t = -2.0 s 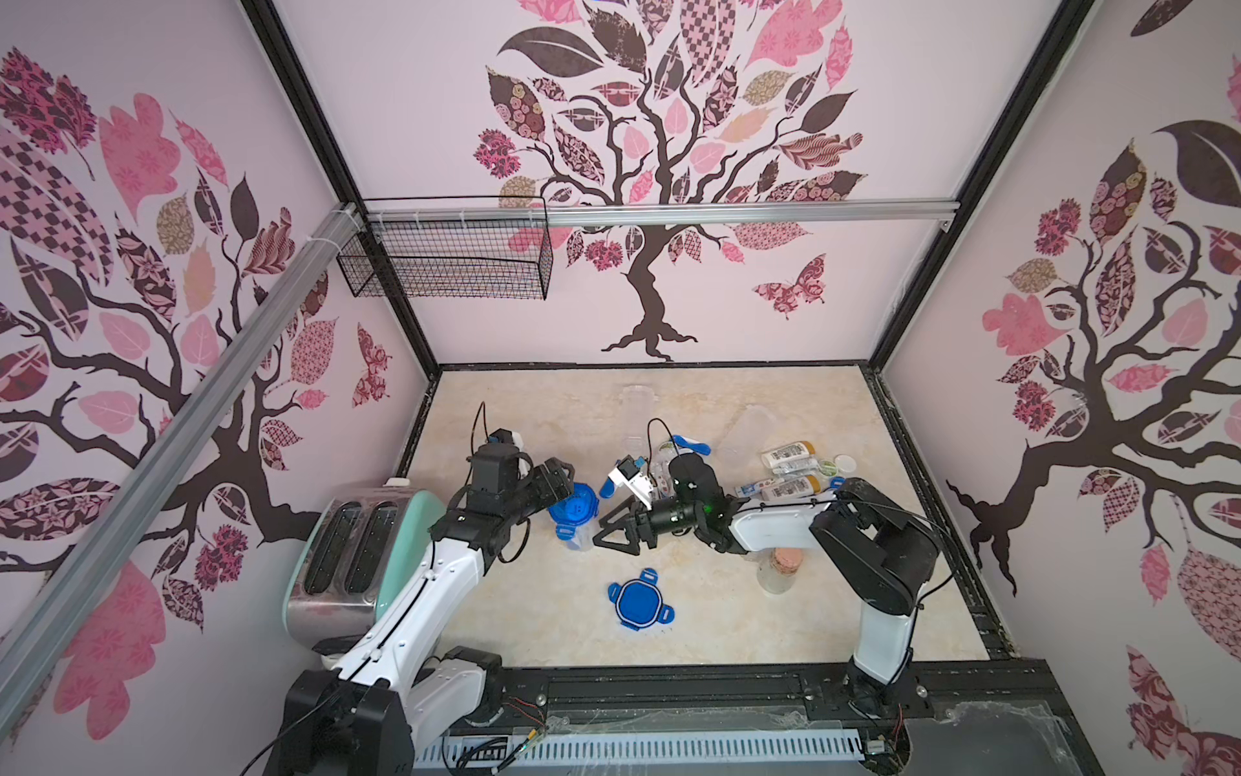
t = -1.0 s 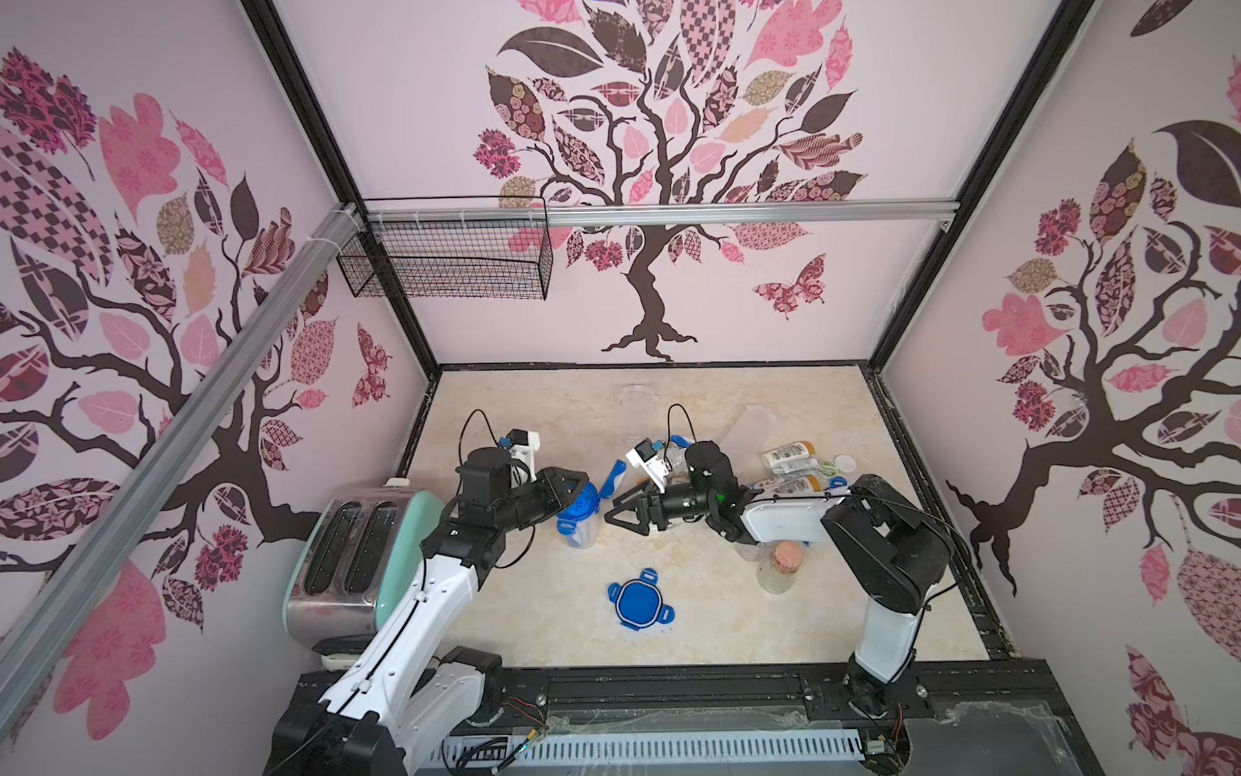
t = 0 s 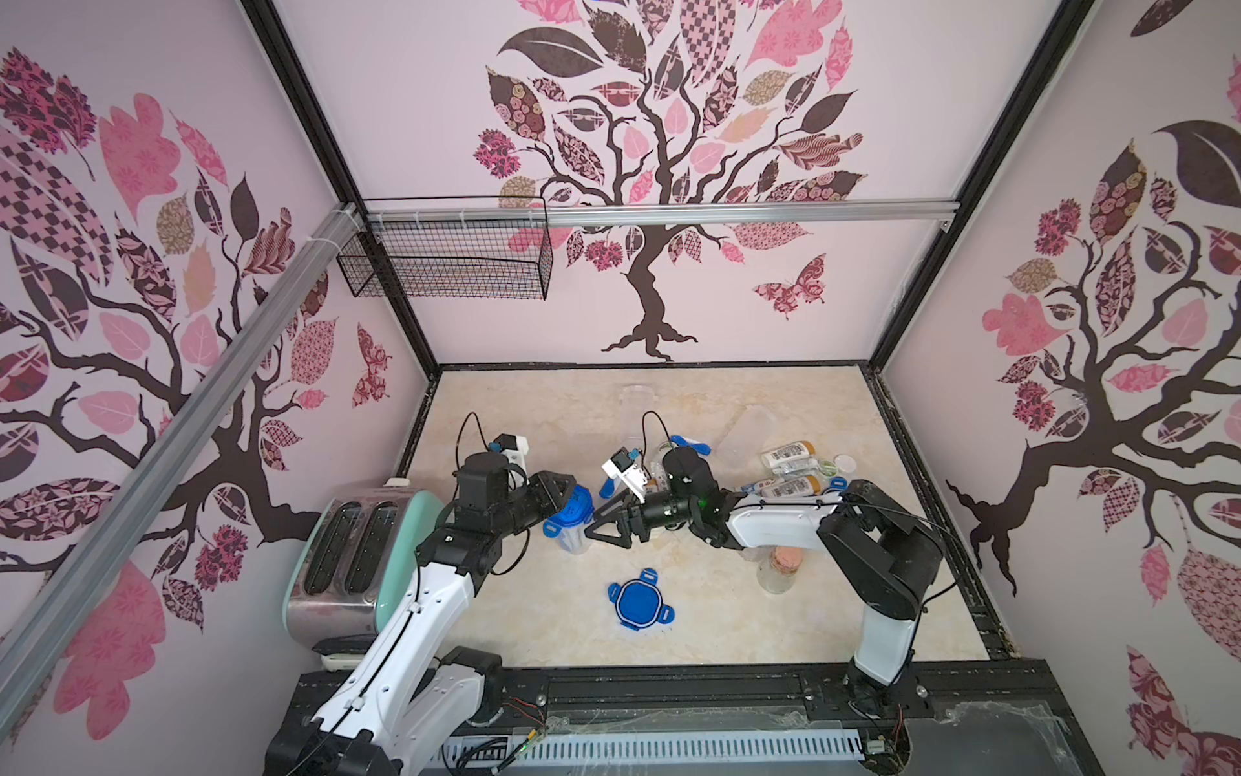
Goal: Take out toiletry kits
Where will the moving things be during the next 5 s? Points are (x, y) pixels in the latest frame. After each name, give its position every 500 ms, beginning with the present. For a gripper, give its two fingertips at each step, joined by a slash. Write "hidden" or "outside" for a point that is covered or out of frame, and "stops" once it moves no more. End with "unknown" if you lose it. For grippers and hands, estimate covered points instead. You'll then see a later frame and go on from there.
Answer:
robot's right gripper: (586, 532)/(594, 516) (586, 534)/(594, 517) (582, 544)/(588, 528) (582, 547)/(587, 530) (589, 544)/(595, 527) (587, 542)/(594, 527) (578, 546)/(586, 536) (571, 545)/(578, 536) (568, 548)/(573, 536) (571, 556)/(573, 539) (571, 569)/(566, 546)

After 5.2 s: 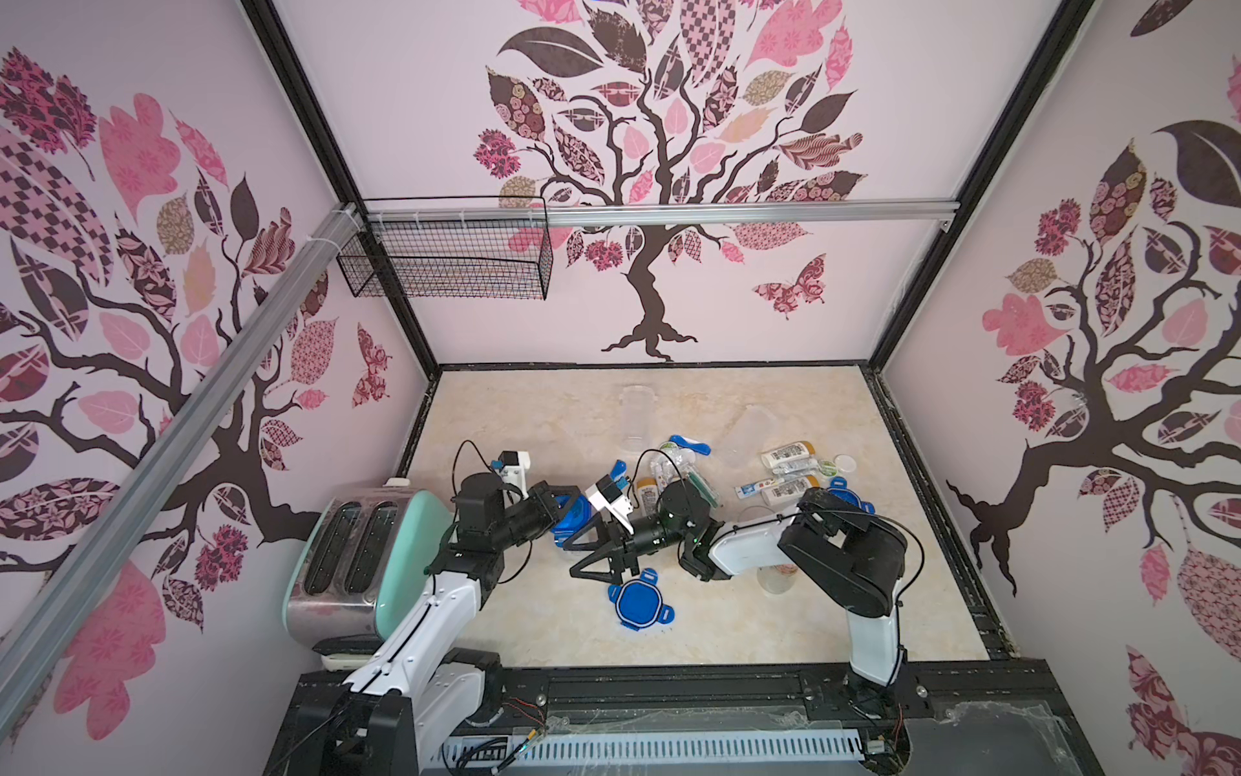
robot's left gripper: (578, 492)/(579, 492) (566, 480)/(572, 474) (540, 504)/(554, 494) (541, 509)/(556, 499) (551, 498)/(564, 489) (562, 494)/(575, 486) (580, 508)/(585, 505) stops
robot's right gripper: (571, 571)/(564, 546) (587, 557)/(583, 527) (581, 519)/(589, 498) (578, 538)/(587, 516) (580, 563)/(586, 538) (582, 570)/(587, 543) (584, 567)/(589, 540) (586, 567)/(592, 544) (576, 556)/(586, 541) (570, 558)/(581, 546) (568, 566)/(578, 554)

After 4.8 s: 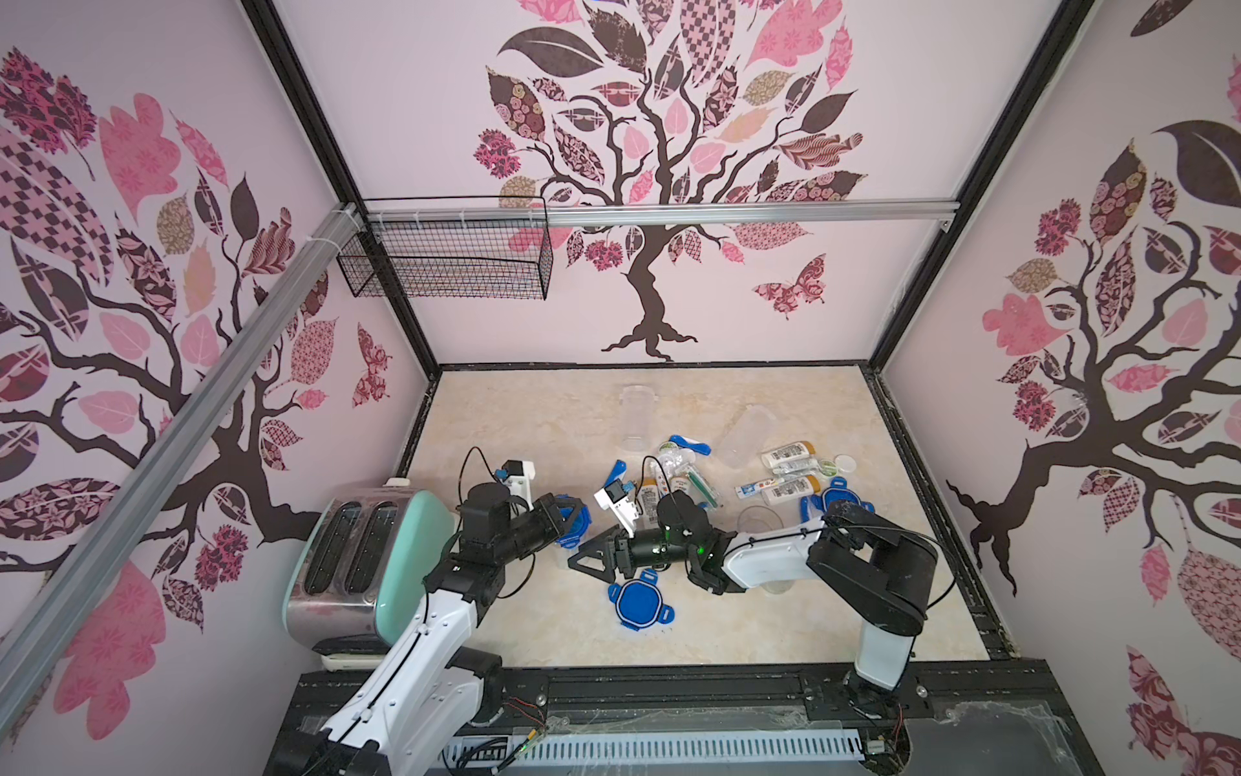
robot's left gripper: (581, 505)/(582, 504) (581, 505)/(581, 504) (579, 506)/(580, 506) (580, 506)/(580, 505) (579, 505)/(580, 505) (577, 504)/(578, 504) (577, 504)/(577, 503) (576, 502)/(576, 502) (575, 502)/(576, 501) (575, 500)/(576, 500) (555, 489)/(574, 478)
robot's right gripper: (568, 564)/(579, 552) (565, 567)/(575, 554) (562, 568)/(570, 552) (563, 565)/(571, 551) (564, 557)/(574, 549) (565, 558)/(576, 550) (562, 555)/(572, 549) (561, 563)/(568, 552) (564, 576)/(566, 557) (570, 588)/(569, 561) (582, 598)/(581, 562)

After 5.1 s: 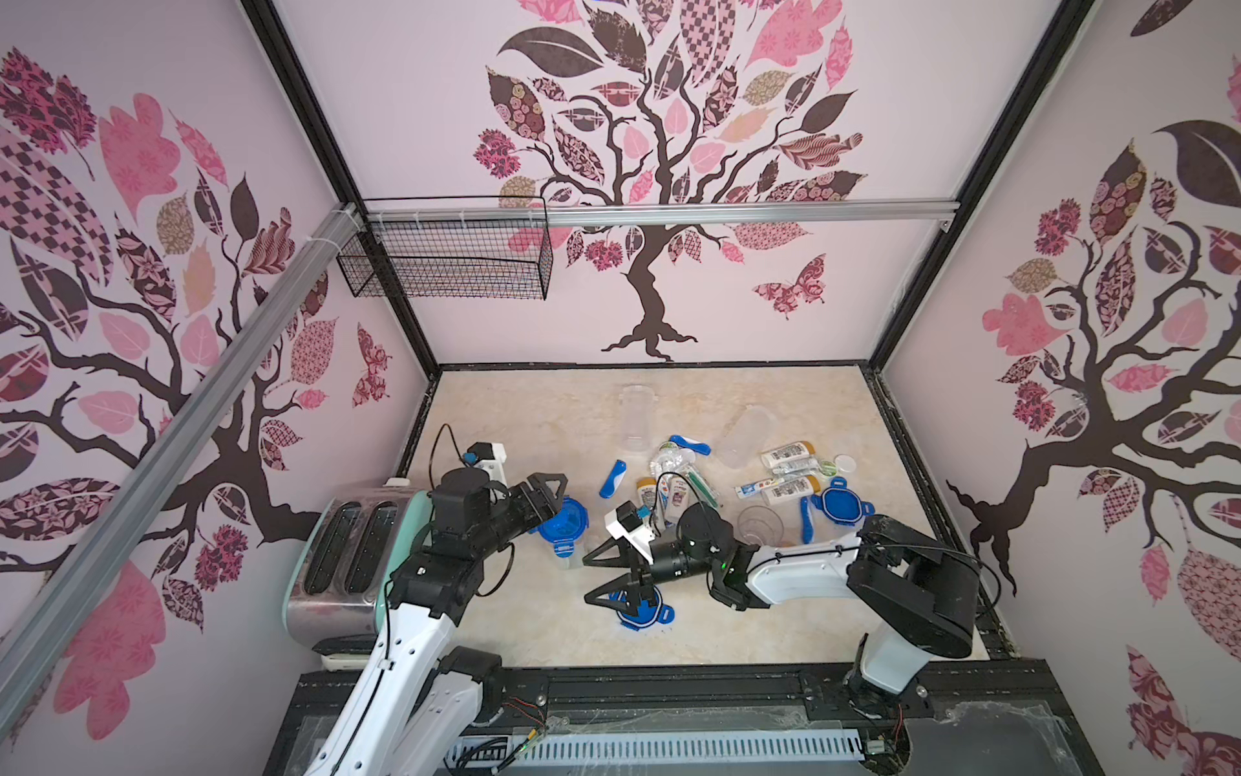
blue clip lid: (562, 520) (564, 518) (564, 518) (562, 520) (560, 520) (574, 518) (588, 519) (588, 562) (575, 593) (566, 607) (567, 612)
robot's left gripper: (539, 493)/(565, 479) (528, 534)/(553, 511) (536, 526)/(551, 512) (533, 521)/(542, 514) (535, 514)/(536, 513) (551, 499)/(552, 498) (577, 497)/(578, 496) (578, 542)/(580, 542) (572, 568)/(573, 568) (578, 581)/(583, 582) (581, 577)/(598, 580)
robot's right gripper: (585, 599)/(584, 563) (588, 605)/(588, 571) (588, 606)/(588, 574) (587, 609)/(589, 577) (585, 607)/(586, 576) (585, 606)/(586, 575) (610, 566)/(614, 538) (651, 506)/(674, 487) (658, 499)/(684, 480) stops

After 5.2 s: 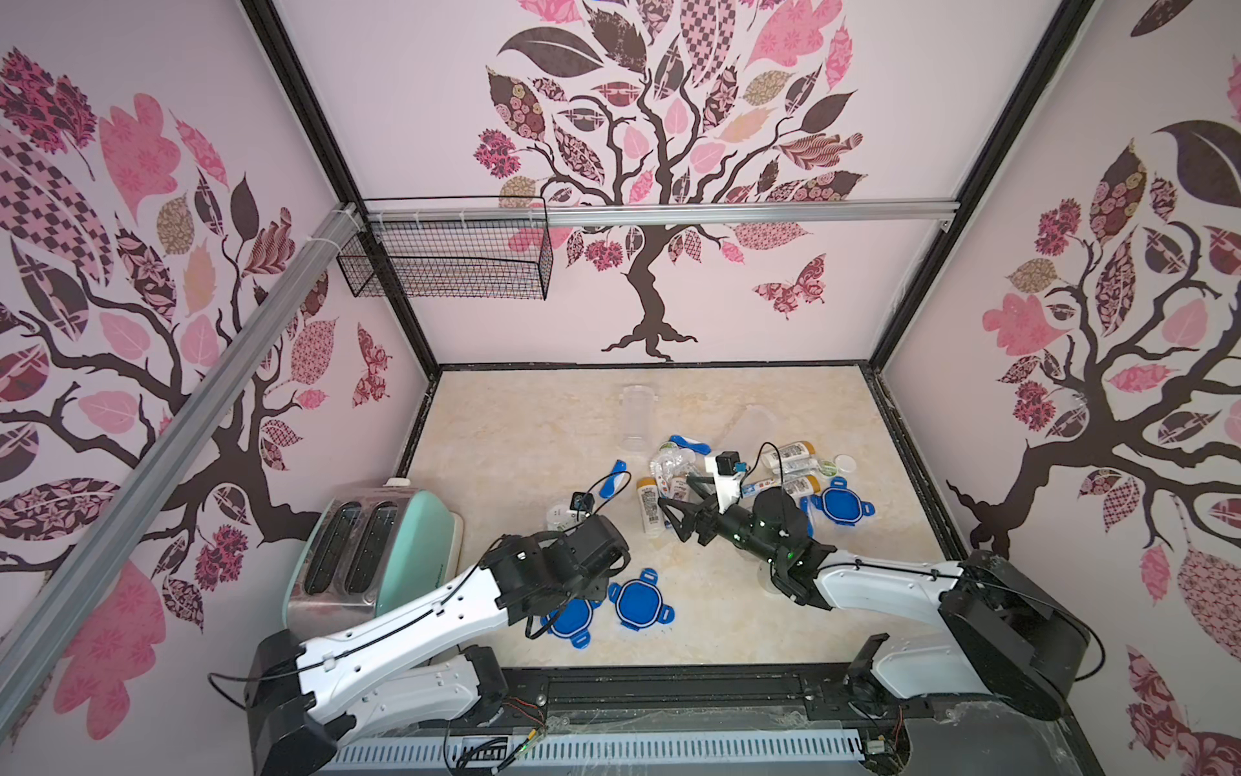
clear container with toiletries: (566, 533) (566, 533) (566, 533) (565, 532) (564, 531) (562, 529) (561, 528) (556, 527) (562, 528) (575, 533) (592, 544)
robot's left gripper: (580, 564)/(599, 566) (510, 520)/(538, 519) (492, 524)/(526, 525) (491, 526)/(525, 526) (491, 526)/(527, 526) (492, 524)/(528, 524) (493, 524)/(529, 522) (497, 522)/(533, 519) stops
robot's right gripper: (658, 501)/(686, 481) (634, 539)/(651, 505) (614, 571)/(628, 532) (585, 559)/(600, 521) (568, 556)/(581, 519) (560, 556)/(570, 522) (556, 558)/(567, 524) (552, 556)/(562, 523) (552, 557)/(560, 526) (572, 561)/(582, 534) (591, 571)/(604, 548)

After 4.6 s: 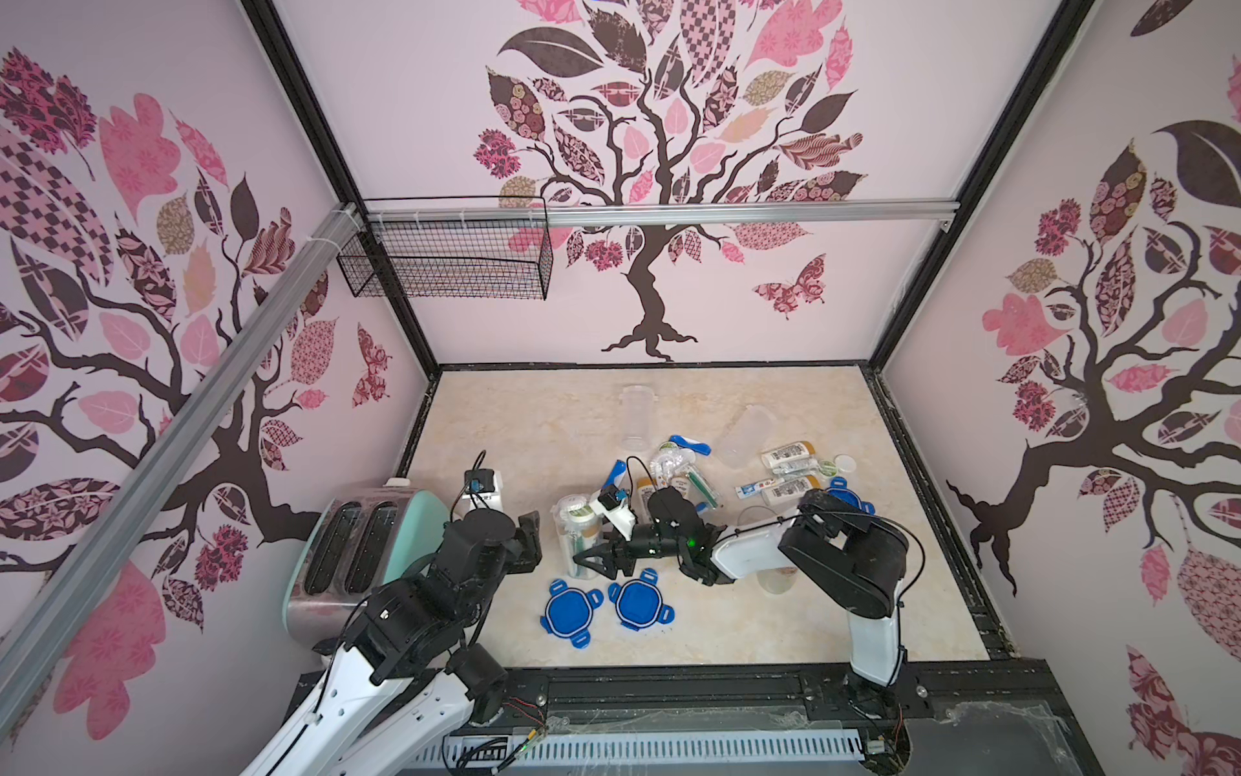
clear container with toiletries: (578, 533) (595, 547) (605, 551) (605, 553) (593, 559) (589, 564) (586, 569) (585, 564) (582, 560) (579, 557) (576, 552)
robot's right gripper: (574, 560)/(584, 534) (593, 572)/(607, 549) (604, 573)/(620, 549) (599, 572)/(618, 552) (584, 573)/(605, 560) (578, 576)/(601, 567) (573, 577)/(596, 576) (567, 567)/(589, 571) (566, 567)/(587, 576) (565, 558)/(585, 572) (563, 546)/(581, 565)

